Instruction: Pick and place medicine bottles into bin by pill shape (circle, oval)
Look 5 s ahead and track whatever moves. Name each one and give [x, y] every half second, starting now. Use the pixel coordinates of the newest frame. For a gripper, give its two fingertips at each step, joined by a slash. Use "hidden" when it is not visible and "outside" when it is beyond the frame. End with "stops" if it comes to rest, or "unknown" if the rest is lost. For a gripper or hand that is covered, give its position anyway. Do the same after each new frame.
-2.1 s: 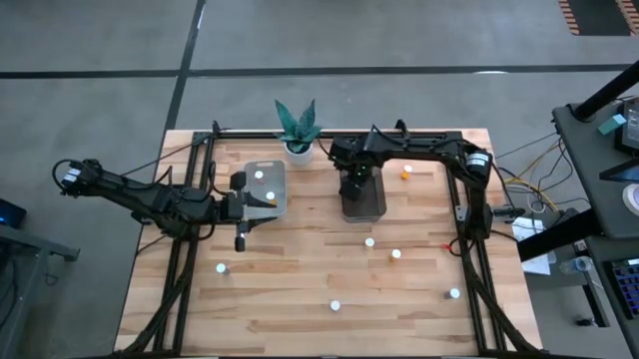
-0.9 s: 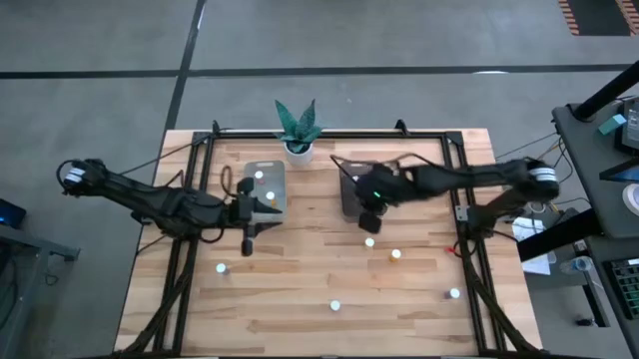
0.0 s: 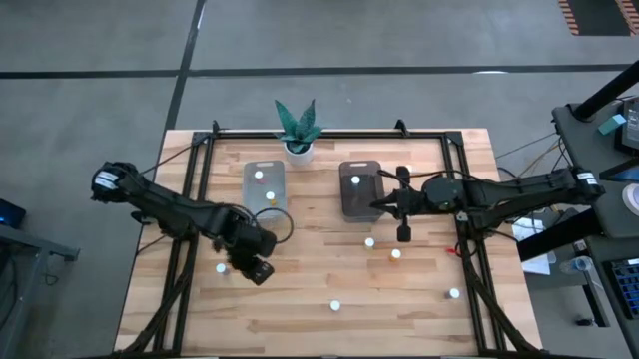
white-capped gray pill bottle: [223, 269] hidden hidden hidden hidden hidden [303, 252] hidden [335, 229] [335, 228] [339, 224]
robot's left gripper: [249, 275]/[254, 279] [226, 275]/[234, 280] [212, 266]/[223, 275] [216, 265]/[226, 274] [219, 268]/[224, 272] [248, 267]/[252, 271] [299, 245]/[302, 252] [321, 228]/[323, 236] [325, 225]/[326, 233] [326, 224]/[328, 232] [327, 219]/[328, 234]
robot's right gripper: [370, 205]/[370, 205] [370, 205]/[370, 205] [370, 205]/[370, 205] [370, 206]/[370, 206] [370, 206]/[370, 206] [368, 207]/[368, 207] [354, 223]/[353, 211] [338, 236]/[336, 221] [332, 237]/[330, 222] [331, 232]/[331, 227] [337, 230]/[335, 223]

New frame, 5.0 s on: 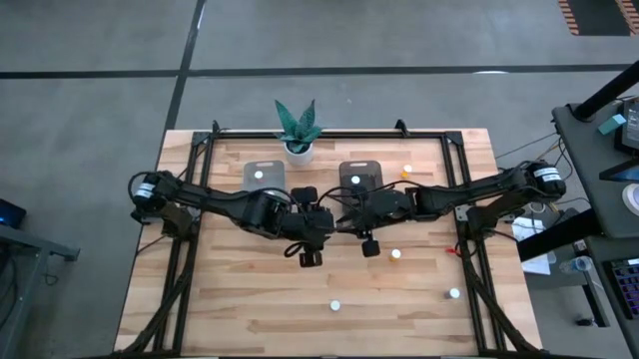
white-capped gray pill bottle: [339, 224] [346, 214] [351, 207] stops
robot's left gripper: [327, 219]/[328, 234] [332, 215]/[333, 230] [343, 205]/[347, 222] [345, 200]/[350, 216] [348, 197]/[352, 213] [353, 199]/[357, 215] [354, 203]/[356, 211] [354, 205]/[356, 211] [350, 204]/[352, 209] stops
robot's right gripper: [337, 230]/[335, 223] [349, 215]/[349, 208] [346, 212]/[346, 204] [346, 211]/[345, 204] [346, 211]/[345, 204] [345, 211]/[345, 203] [345, 211]/[345, 203] [348, 216]/[347, 199] [361, 207]/[362, 189] [355, 211]/[355, 193] [341, 215]/[341, 199]

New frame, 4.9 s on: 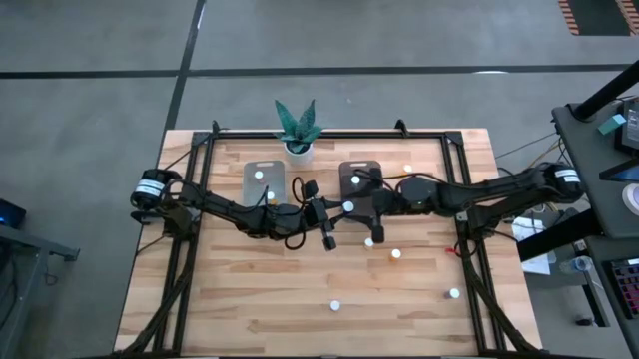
white-capped gray pill bottle: [347, 208] [347, 208] [348, 208] [351, 202] [356, 190] [356, 190] [355, 195] stops
robot's left gripper: [348, 204]/[350, 209] [348, 204]/[350, 209] [348, 201]/[351, 211] [338, 198]/[343, 212] [325, 190]/[329, 204] [321, 188]/[326, 203] [321, 188]/[326, 203] [321, 188]/[326, 203] [323, 201]/[327, 216] [327, 257]/[329, 272] [331, 295]/[330, 310]
robot's right gripper: [343, 215]/[343, 198] [341, 212]/[341, 201] [342, 211]/[342, 203] [344, 203]/[344, 195] [347, 192]/[349, 184] [350, 189]/[352, 183] [347, 194]/[350, 188] [347, 194]/[351, 184] [359, 192]/[362, 180] [371, 194]/[373, 181] [367, 211]/[367, 198]

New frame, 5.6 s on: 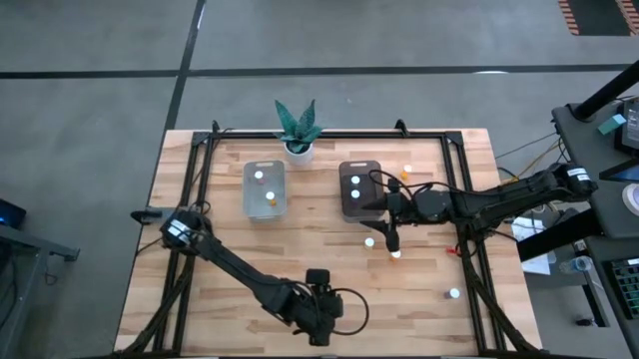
robot's left gripper: [336, 300]/[337, 315] [336, 296]/[337, 310] [337, 300]/[337, 307] [330, 279]/[330, 286] [300, 222]/[302, 229] [260, 184]/[264, 190] [253, 186]/[258, 191] [256, 192]/[260, 196] stops

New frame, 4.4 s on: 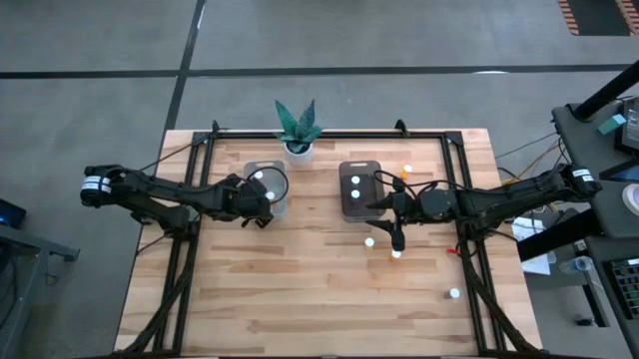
white-capped orange pill bottle: [406, 173] [406, 173] [406, 173] [406, 173] [406, 173] hidden hidden hidden hidden hidden [376, 195]
robot's left gripper: [256, 192]/[262, 199] [253, 190]/[261, 199] [275, 202]/[282, 212] [293, 239]/[293, 254] [296, 228]/[295, 244] [300, 230]/[299, 245] [302, 229]/[301, 245] stops
robot's right gripper: [365, 221]/[366, 208] [365, 221]/[366, 208] [365, 216]/[367, 204] [370, 207]/[375, 198] [378, 199]/[385, 192] [395, 169]/[405, 165] [405, 161]/[416, 158] [401, 168]/[411, 164] [401, 167]/[408, 165] [403, 165]/[409, 163] [391, 175]/[396, 172]

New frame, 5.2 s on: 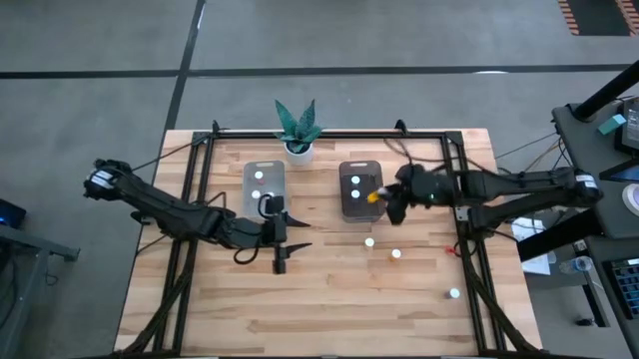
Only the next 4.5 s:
white-capped orange pill bottle: [376, 195] [353, 223] [340, 227] [334, 228] [336, 229] [337, 234] stops
robot's left gripper: [310, 226]/[311, 241] [334, 229]/[335, 243] [337, 223]/[338, 237] [337, 226]/[338, 235] [338, 227]/[338, 233] [343, 236]/[342, 243] [344, 235]/[343, 242] [344, 234]/[343, 241] stops
robot's right gripper: [378, 194]/[382, 190] [355, 224]/[357, 218] [339, 230]/[341, 223] [336, 231]/[337, 223] [337, 231]/[339, 217] [351, 242]/[352, 227] [343, 246]/[344, 232] [337, 243]/[338, 230] [335, 238]/[336, 230] [335, 237]/[336, 231]

